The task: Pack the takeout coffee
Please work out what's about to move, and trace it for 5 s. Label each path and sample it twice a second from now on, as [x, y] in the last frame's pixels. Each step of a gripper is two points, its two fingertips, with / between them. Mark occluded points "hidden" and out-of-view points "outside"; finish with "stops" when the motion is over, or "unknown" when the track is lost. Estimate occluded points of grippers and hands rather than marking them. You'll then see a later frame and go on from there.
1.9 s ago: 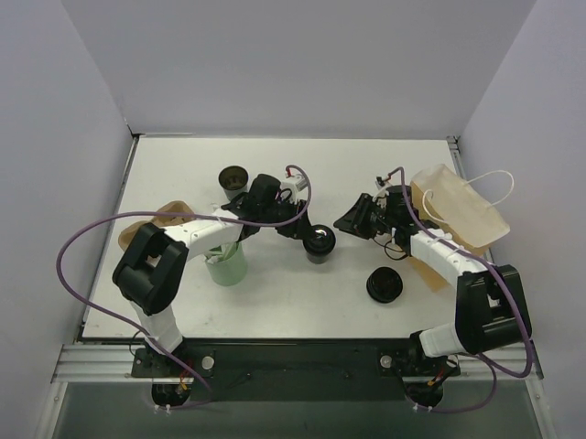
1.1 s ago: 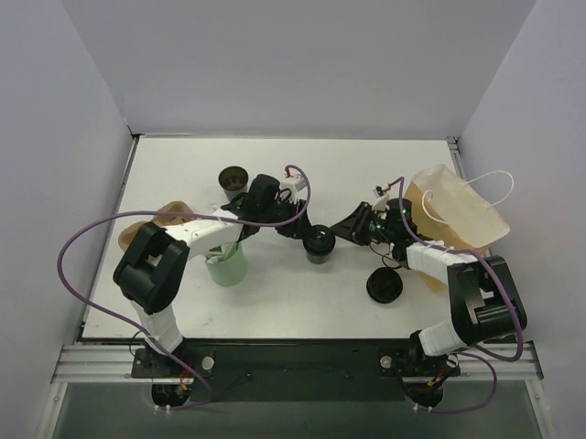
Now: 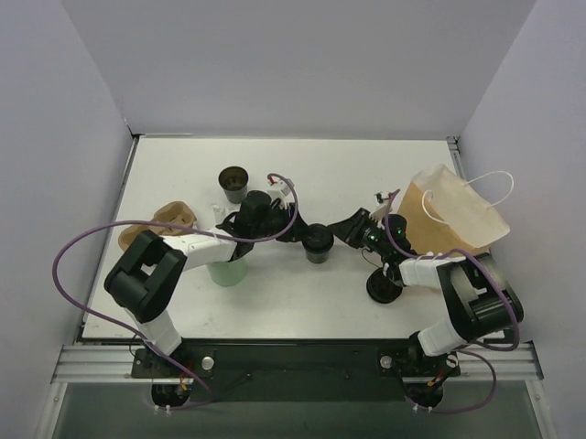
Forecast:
robot's left gripper: [303, 235]/[312, 237] [306, 236]/[315, 238] [307, 236]/[316, 237] [308, 235]/[317, 236] [308, 234]/[317, 235] [308, 230]/[317, 232] stops
robot's right gripper: [328, 230]/[329, 230] [335, 228]/[339, 230] [338, 237]/[342, 239] [337, 242]/[339, 243] [337, 243]/[338, 244] [336, 242]/[339, 244] [349, 217]/[355, 219] [341, 221]/[346, 223] [336, 220]/[340, 222] [336, 224]/[338, 225] [335, 225]/[337, 226]

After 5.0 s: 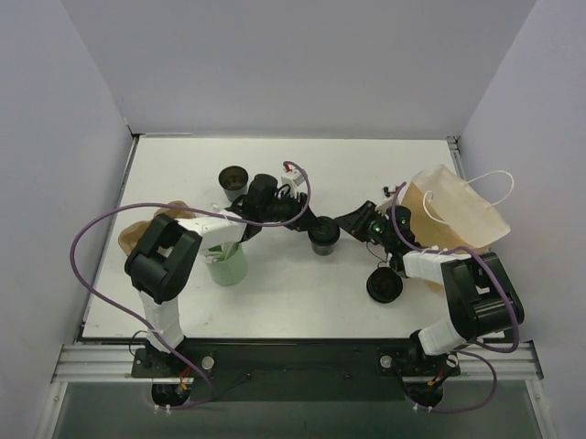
dark coffee cup with black lid: [323, 235] [320, 233] [321, 233] [322, 233] [322, 229] [322, 227] [321, 225] [320, 224] [320, 225] [318, 226] [313, 224]
robot's left gripper: [311, 227]/[319, 230] [305, 229]/[313, 231] [305, 227]/[314, 229] [309, 227]/[318, 229] [308, 225]/[317, 226] [308, 223]/[317, 224] [308, 221]/[317, 222] [306, 219]/[316, 219] [306, 218]/[316, 219] [299, 224]/[316, 226] [297, 220]/[314, 223]
robot's right gripper: [335, 225]/[337, 226] [338, 216]/[342, 218] [340, 223]/[344, 225] [333, 234]/[337, 237] [333, 232]/[336, 234] [335, 233]/[338, 235] [335, 232]/[337, 233] [334, 229]/[336, 230] [340, 232]/[345, 235] [342, 233]/[352, 238] [336, 229]/[350, 233]

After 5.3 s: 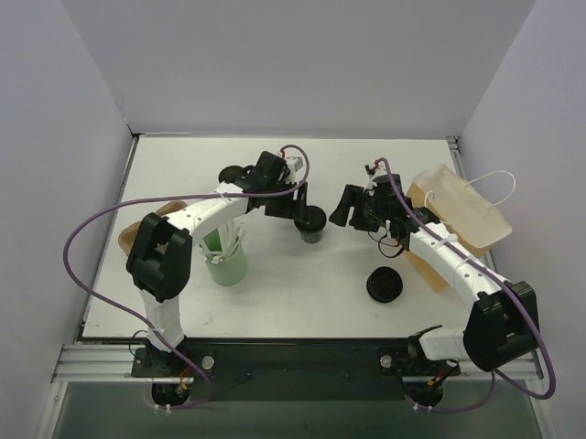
robot's left gripper: [287, 217]/[308, 220] [281, 208]/[299, 210] [283, 217]/[299, 218] [285, 220]/[300, 220] [289, 219]/[299, 219] [288, 220]/[297, 219] [289, 220]/[297, 218] [293, 221]/[304, 220] [286, 210]/[296, 209] [289, 222]/[298, 222] [291, 224]/[298, 223]
robot's right gripper: [331, 219]/[347, 222] [320, 211]/[340, 213] [316, 217]/[334, 218] [316, 218]/[329, 221] [315, 219]/[325, 222] [315, 219]/[323, 222] [316, 218]/[323, 222] [315, 218]/[322, 220] [313, 220]/[319, 221] stops

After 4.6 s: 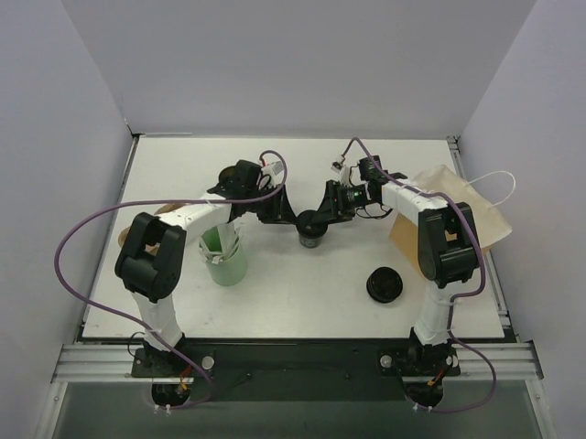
dark coffee cup with black lid: [311, 228] [311, 228] [316, 225] [318, 224] [319, 224] [314, 224] [314, 225] [314, 226] [322, 222] [353, 209] [362, 201]
robot's left gripper: [290, 223]/[299, 222] [291, 225]/[298, 224] [295, 221]/[303, 220] [296, 215]/[305, 215] [290, 216]/[301, 216] [283, 187]/[303, 189] [231, 205]/[259, 215] [212, 239]/[239, 249] [204, 239]/[232, 249] [203, 241]/[231, 251] [204, 245]/[232, 253]
robot's right gripper: [313, 223]/[319, 224] [314, 224]/[319, 226] [318, 222]/[324, 224] [320, 220]/[326, 223] [320, 219]/[331, 225] [325, 214]/[345, 217] [312, 221]/[336, 216] [302, 223]/[326, 214] [307, 223]/[326, 215] [348, 201]/[370, 198] [357, 190]/[378, 190]

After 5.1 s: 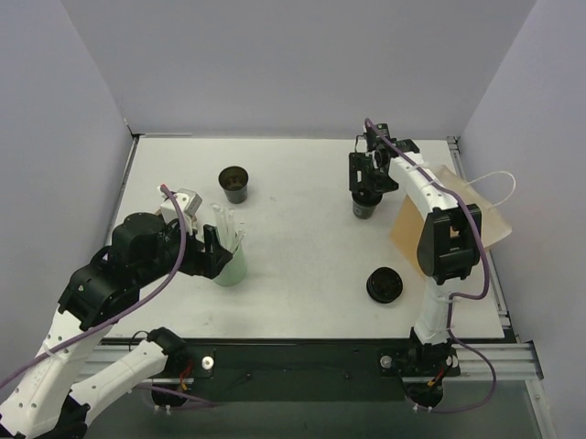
brown paper bag with white handles: [449, 227] [449, 227] [449, 227] [449, 227] [450, 227] [450, 229] [454, 227] [458, 210] [396, 222] [338, 234] [328, 233]
robot's left gripper: [204, 245]/[232, 254] [204, 246]/[232, 255] [197, 255]/[227, 265] [192, 260]/[223, 269] [190, 260]/[221, 267] [189, 262]/[220, 269] [187, 264]/[218, 271] [180, 261]/[213, 268] [158, 253]/[194, 257] [148, 255]/[187, 257] [145, 261]/[184, 259]
robot's right gripper: [355, 191]/[379, 190] [356, 179]/[383, 179] [397, 177]/[429, 179] [414, 185]/[442, 192] [413, 179]/[432, 188] [412, 186]/[435, 190] [425, 201]/[425, 201] [443, 173]/[443, 173] [385, 189]/[385, 189] [315, 210]/[315, 210] [287, 201]/[295, 199]

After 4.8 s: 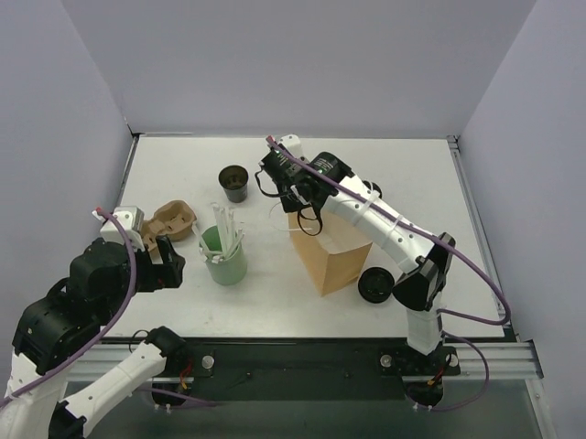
robot's left gripper: [145, 259]/[184, 258] [142, 254]/[181, 250] [131, 223]/[162, 209] [144, 231]/[167, 218] [142, 233]/[163, 222] [146, 233]/[164, 223] [149, 229]/[162, 222] [147, 227]/[162, 219] stops
robot's right gripper: [293, 205]/[295, 204] [279, 187]/[305, 180] [327, 201]/[357, 192] [348, 236]/[377, 223] [353, 232]/[381, 219] stops

